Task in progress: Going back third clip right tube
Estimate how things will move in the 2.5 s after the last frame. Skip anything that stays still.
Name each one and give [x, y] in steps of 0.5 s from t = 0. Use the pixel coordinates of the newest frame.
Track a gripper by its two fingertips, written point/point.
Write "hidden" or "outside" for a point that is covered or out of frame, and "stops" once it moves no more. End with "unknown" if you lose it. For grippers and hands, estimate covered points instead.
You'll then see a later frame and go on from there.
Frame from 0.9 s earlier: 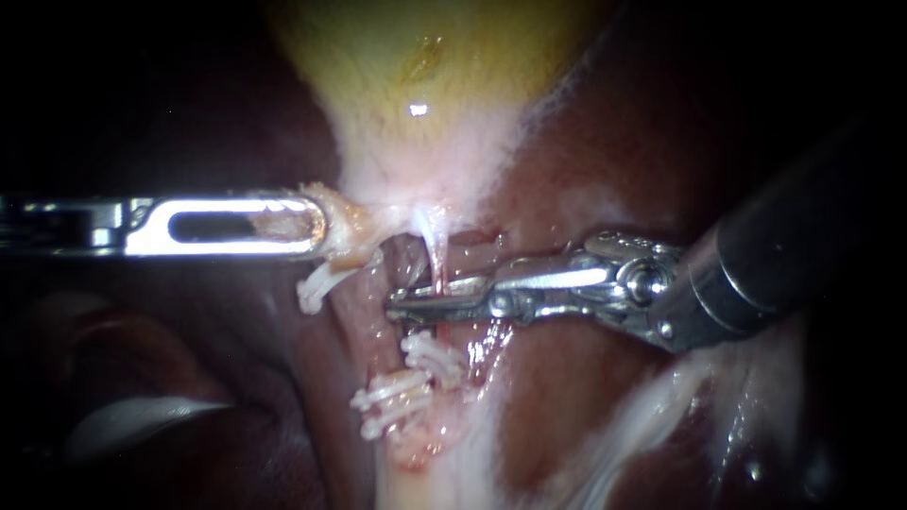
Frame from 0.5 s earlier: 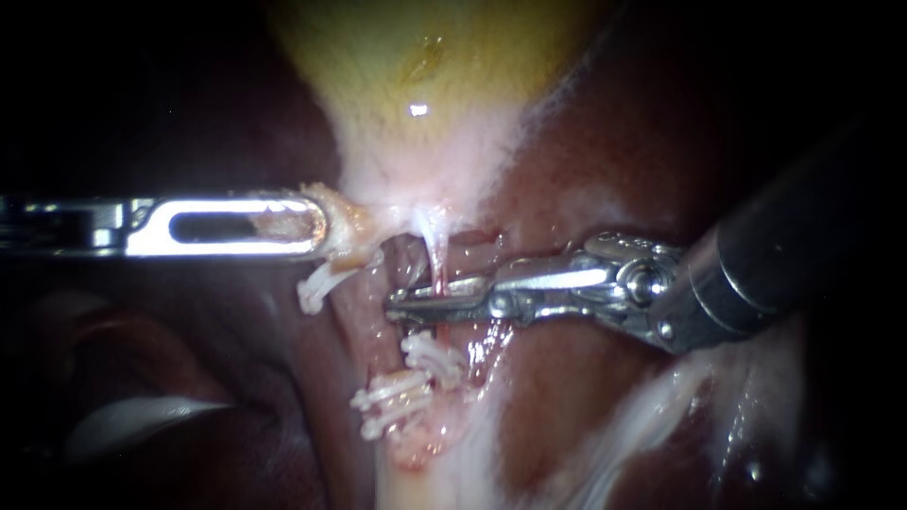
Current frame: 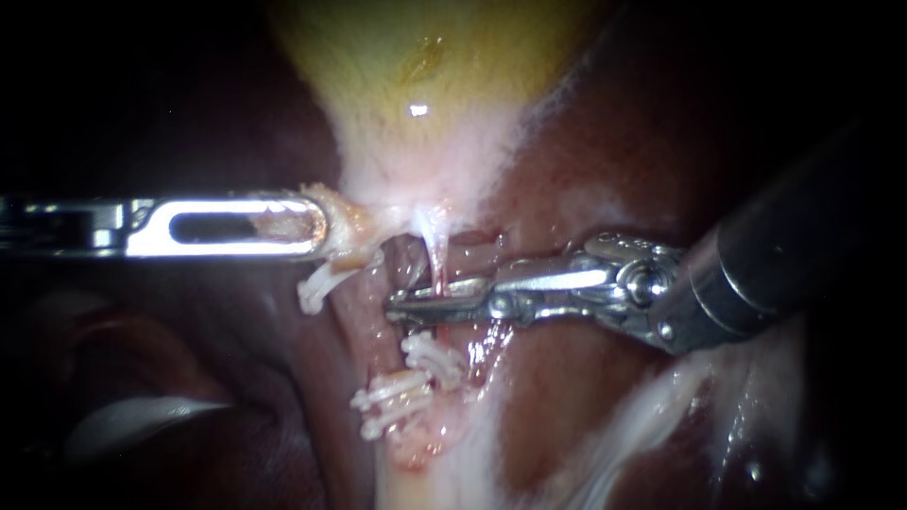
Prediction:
right gripper: [393, 297]/[388, 315] [395, 273]/[380, 317] [406, 271]/[387, 336] [449, 265]/[441, 342] [493, 260]/[492, 346] [526, 250]/[527, 341]

